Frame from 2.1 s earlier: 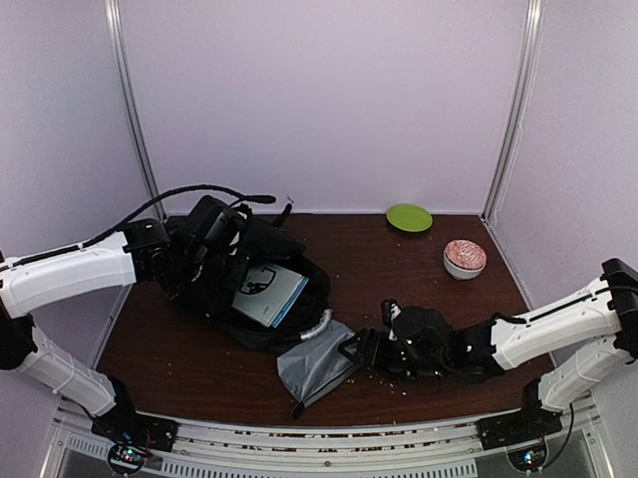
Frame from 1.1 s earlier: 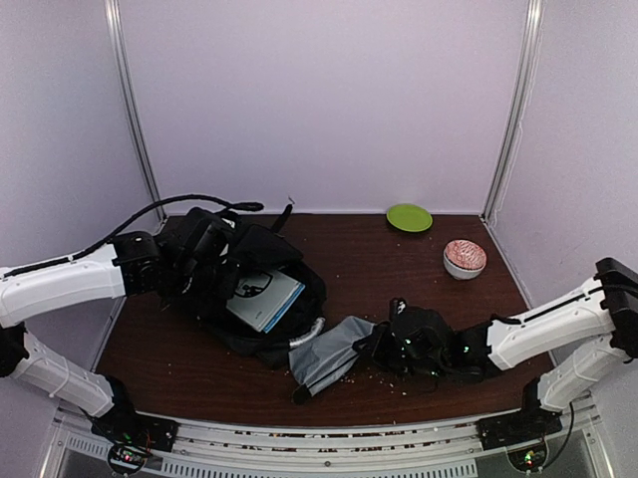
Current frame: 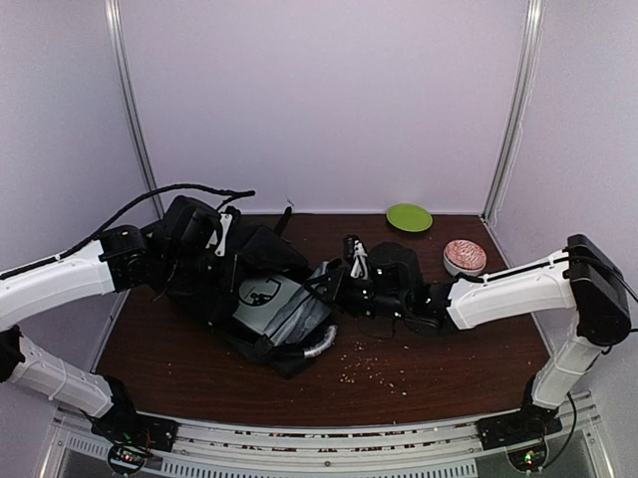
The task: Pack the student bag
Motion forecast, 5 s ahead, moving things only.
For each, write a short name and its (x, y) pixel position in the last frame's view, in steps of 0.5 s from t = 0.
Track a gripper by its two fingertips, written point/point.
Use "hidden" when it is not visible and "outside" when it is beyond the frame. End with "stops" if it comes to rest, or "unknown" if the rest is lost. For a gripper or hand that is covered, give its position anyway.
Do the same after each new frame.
grey pencil pouch: (298, 313) (280, 292) (275, 306) (280, 307) (282, 308) (282, 309) (279, 308) (272, 312) (271, 314) (271, 311) (267, 301)
grey book with blue edge: (267, 303) (274, 306) (278, 308) (279, 308) (280, 308) stops
left gripper: (251, 263)/(250, 268) (258, 262)/(257, 267) (264, 262)/(263, 267) (267, 261)/(266, 266) (272, 262)/(271, 267) (273, 266)/(272, 271) (275, 268)/(274, 273) (279, 271)/(278, 276) (277, 274)/(276, 279) stops
right gripper: (304, 284)/(307, 289) (282, 262)/(284, 267) (279, 280)/(281, 284) (288, 286)/(289, 293) (308, 284)/(304, 299) (300, 282)/(300, 290) (294, 287)/(296, 293) (278, 283)/(279, 290) (282, 297)/(284, 307) (265, 324)/(269, 333) (270, 310)/(273, 317)

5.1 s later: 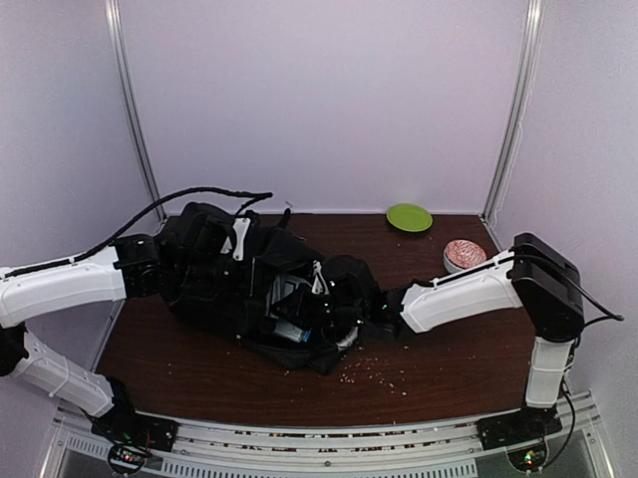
black backpack: (255, 291) (254, 291) (254, 292) (254, 299) (261, 302) (256, 304) (242, 307) (267, 300) (280, 296) (284, 295) (286, 295)
grey book with blue edge: (284, 310) (284, 310) (285, 310) (285, 316) (286, 320) (280, 323) (256, 330) (291, 312) (312, 310) stops
left gripper: (272, 275)/(271, 280) (269, 277)/(268, 282) (270, 279)/(269, 284) (263, 300)/(261, 305) (277, 317)/(274, 322) (264, 324)/(261, 329) (244, 338)/(242, 343) (287, 307)/(285, 312) (295, 301)/(292, 309) (279, 304)/(273, 320) (275, 299)/(271, 312)
right gripper: (270, 308)/(273, 315) (264, 307)/(267, 314) (294, 309)/(298, 314) (343, 309)/(345, 319) (335, 305)/(336, 315) (333, 319)/(334, 326) (311, 338)/(312, 344) (349, 296)/(350, 302) (370, 280)/(372, 286) (394, 296)/(397, 303) (367, 294)/(370, 303)

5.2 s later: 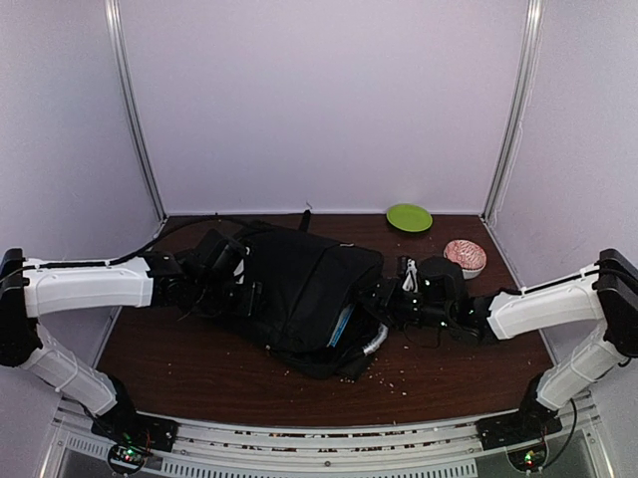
left gripper: (273, 297)/(270, 310) (266, 298)/(263, 311) (260, 301)/(257, 312) (253, 303)/(251, 314) (241, 304)/(239, 315) (228, 306)/(226, 316) (221, 309)/(219, 319) (221, 313)/(219, 323) (223, 311)/(221, 321) (224, 301)/(224, 309) (219, 303)/(219, 309)
right gripper: (357, 294)/(361, 303) (364, 298)/(367, 307) (370, 297)/(372, 306) (376, 296)/(377, 304) (358, 310)/(358, 319) (340, 325)/(340, 335) (334, 332)/(333, 343) (340, 332)/(340, 341) (357, 329)/(357, 337) (376, 320)/(378, 327) (366, 300)/(368, 306)

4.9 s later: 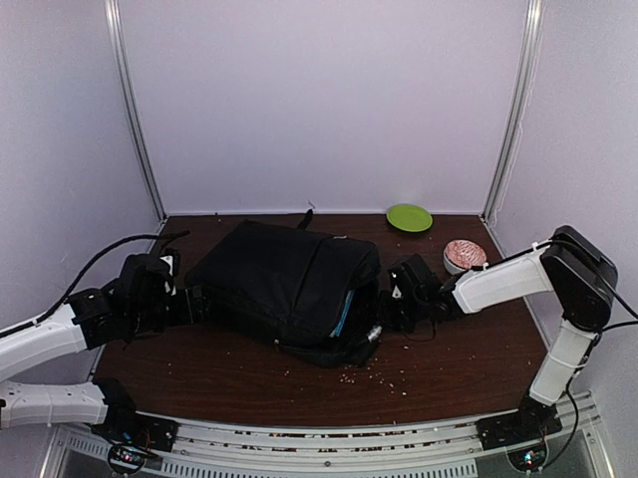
black backpack: (288, 288) (283, 278) (282, 277) stops
left gripper: (219, 301)/(219, 307) (221, 311)/(221, 317) (227, 303)/(227, 309) (229, 293)/(229, 299) stops
right gripper: (369, 312)/(371, 318) (363, 274)/(364, 280) (321, 300)/(322, 308) (281, 333)/(283, 340) (292, 332)/(294, 339) (302, 331)/(304, 337) (300, 324)/(301, 330) (292, 325)/(294, 331) (293, 326)/(295, 332) (294, 327)/(296, 332) (301, 329)/(303, 334)

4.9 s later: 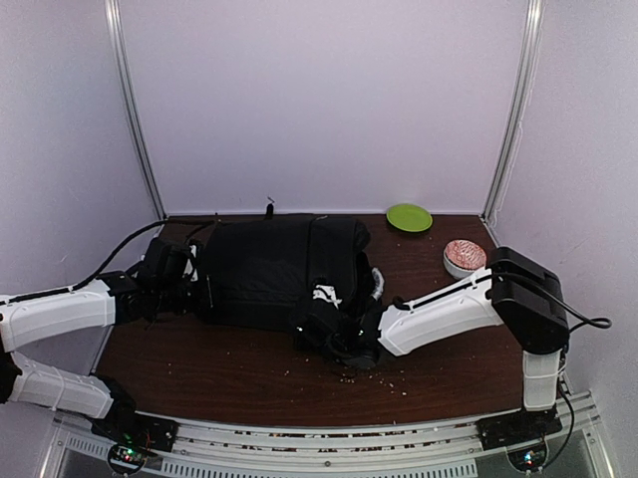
black backpack: (283, 273) (286, 274) (290, 274) (294, 273) (300, 267) (300, 266) (298, 266) (296, 267) stops
left gripper: (226, 290)/(226, 296) (231, 290)/(231, 296) (235, 289)/(235, 295) (240, 287)/(240, 293) (242, 269)/(242, 275) (266, 275)/(265, 282) (299, 292)/(298, 300) (296, 298)/(294, 306) (292, 305)/(291, 312) (289, 312)/(287, 318) (290, 311)/(288, 317)
right gripper: (294, 327)/(296, 332) (318, 333)/(320, 338) (339, 330)/(341, 335) (357, 325)/(359, 330) (364, 331)/(366, 337) (370, 313)/(372, 323) (376, 286)/(376, 299) (358, 303)/(359, 314) (340, 319)/(342, 329) (322, 336)/(324, 343) (319, 331)/(321, 338)

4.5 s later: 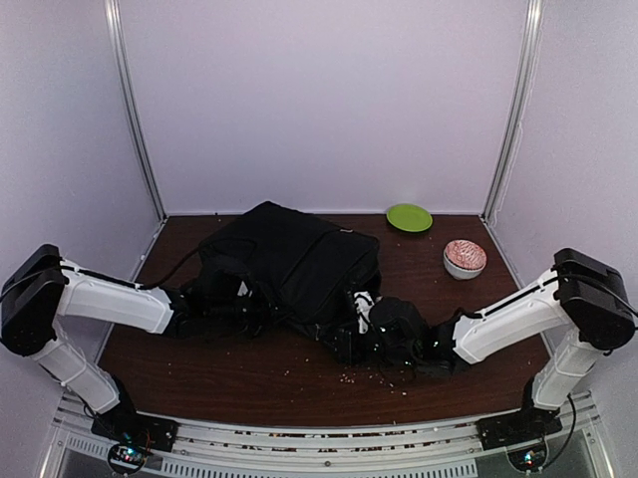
black backpack: (291, 269) (292, 269) (292, 269) (293, 269) (293, 270) (292, 273) (289, 280) (283, 286) (283, 282) (297, 270) (305, 266)
left gripper: (289, 312)/(287, 318) (290, 311)/(288, 317) (290, 311)/(288, 317) (291, 311)/(289, 317) (291, 311)/(289, 317) (283, 314)/(281, 320) (263, 323)/(261, 329) (238, 331)/(237, 337) (228, 320)/(227, 326) (241, 295)/(239, 301) (250, 288)/(248, 293)
right gripper: (322, 336)/(324, 344) (319, 331)/(321, 338) (317, 328)/(318, 333) (329, 327)/(330, 332) (342, 325)/(343, 330) (350, 319)/(351, 324) (361, 313)/(362, 318) (364, 314)/(365, 320) (357, 320)/(358, 326) stops

